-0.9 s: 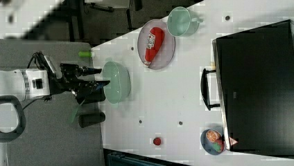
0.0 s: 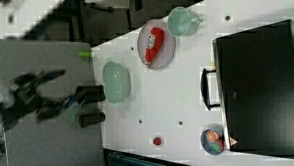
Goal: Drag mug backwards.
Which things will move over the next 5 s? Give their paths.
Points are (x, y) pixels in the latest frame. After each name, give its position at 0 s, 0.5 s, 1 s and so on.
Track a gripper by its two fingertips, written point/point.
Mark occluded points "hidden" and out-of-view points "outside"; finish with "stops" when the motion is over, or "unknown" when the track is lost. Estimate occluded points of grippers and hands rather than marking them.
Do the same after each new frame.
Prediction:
green mug: (183, 22) (183, 22) (183, 22) (183, 22) (184, 22) (183, 29) (184, 48) (185, 68) (186, 85) (187, 97) (188, 108)
robot gripper: (66, 72)/(84, 93) (130, 41)/(144, 58) (154, 35)/(162, 54) (173, 32)/(177, 51) (181, 33)/(186, 49) (182, 40)/(186, 48) (185, 59)/(187, 65) (187, 80)/(188, 85) (190, 97)/(190, 103) (191, 108)/(190, 117) (187, 116)/(187, 128)

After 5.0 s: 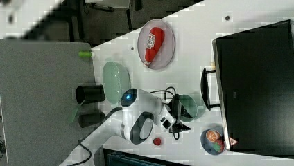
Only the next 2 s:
robot gripper: (192, 117)/(191, 129) (133, 100)/(137, 121) (99, 90)/(105, 117) (102, 93)/(108, 118) (105, 95)/(111, 119)

